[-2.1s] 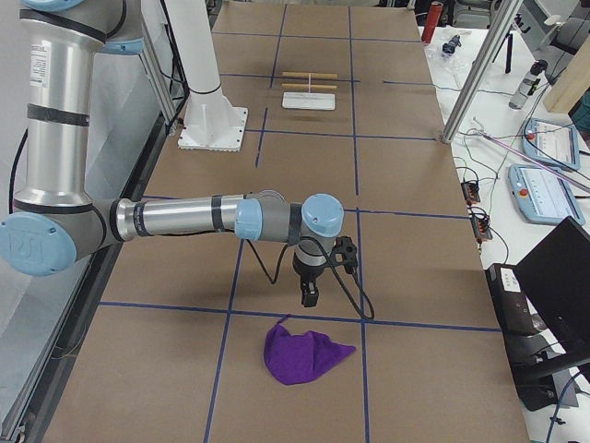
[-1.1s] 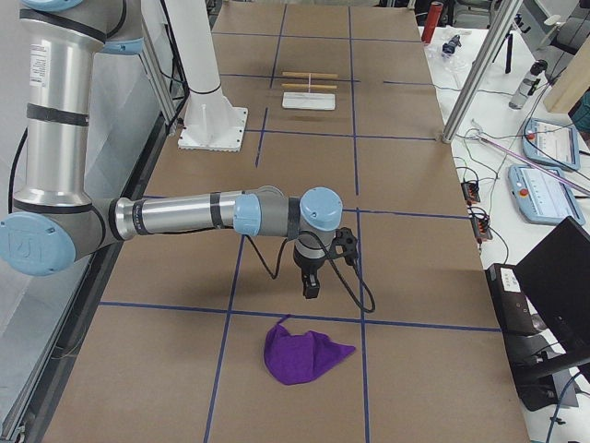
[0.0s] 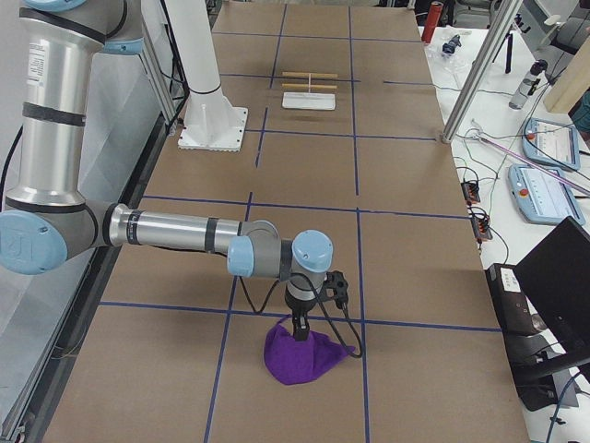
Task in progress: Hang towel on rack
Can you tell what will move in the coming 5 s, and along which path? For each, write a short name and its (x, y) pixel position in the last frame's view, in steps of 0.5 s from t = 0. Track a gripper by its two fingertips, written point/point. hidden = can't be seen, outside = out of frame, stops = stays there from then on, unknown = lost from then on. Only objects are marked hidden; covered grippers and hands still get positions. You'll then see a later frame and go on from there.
purple towel: (302, 354) (308, 339) (314, 324) (318, 296) (320, 221) (321, 147) (319, 112) (315, 92) (312, 72) (311, 68) (311, 67)
robot's left gripper: outside outside outside outside outside outside (331, 15)/(331, 15) (328, 39)/(335, 36) (320, 63)/(332, 60) (311, 70)/(324, 68) (312, 71)/(320, 70)
robot's right gripper: (293, 304)/(297, 335) (293, 329)/(295, 356) (297, 343)/(297, 348) (318, 290)/(318, 292) (322, 211)/(322, 213) (324, 135)/(324, 136) (315, 91)/(314, 92) (311, 71)/(311, 73) (308, 61)/(308, 62) stops

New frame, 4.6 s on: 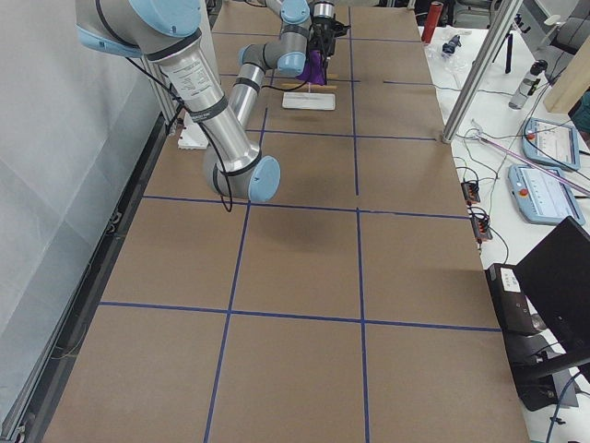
purple towel: (311, 67) (311, 67) (310, 75) (309, 86) (308, 96) (310, 84) (311, 75) (308, 82) stops
robot's left gripper: (311, 70)/(323, 68) (313, 71)/(319, 70) (315, 69)/(316, 69) (319, 70)/(319, 69) (317, 67)/(317, 67) (310, 57)/(310, 57) (312, 52)/(312, 52) (313, 54)/(316, 53) (312, 53)/(321, 49) (319, 47)/(324, 45) (326, 26)/(325, 29)
robot's right gripper: (308, 57)/(307, 59) (307, 57)/(307, 58) (307, 57)/(305, 60) (310, 60)/(304, 81) (314, 74)/(307, 97) (316, 81)/(308, 104) (318, 84)/(310, 107) (319, 84)/(311, 107) (322, 91)/(314, 114) (330, 127)/(325, 151) (341, 192)/(341, 218)

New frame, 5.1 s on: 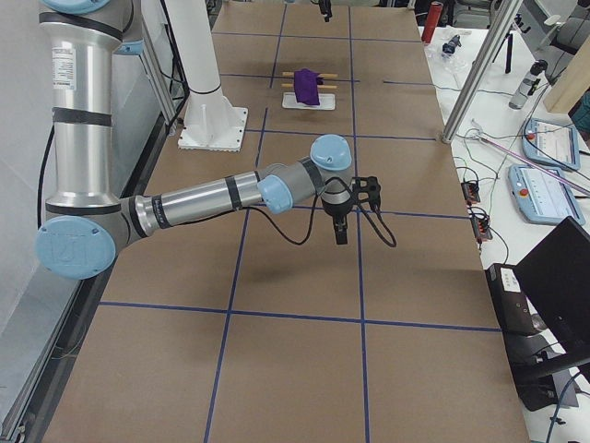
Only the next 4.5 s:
robot's left gripper: (328, 18)/(325, 22) (323, 4)/(318, 10) outside/(314, 3) outside outside outside stops
robot's right gripper: (340, 214)/(342, 241) (320, 258)/(328, 288) (312, 264)/(321, 295) (309, 269)/(319, 301) (301, 275)/(309, 307) (296, 281)/(303, 313) (303, 279)/(310, 312) (309, 278)/(316, 310) stops

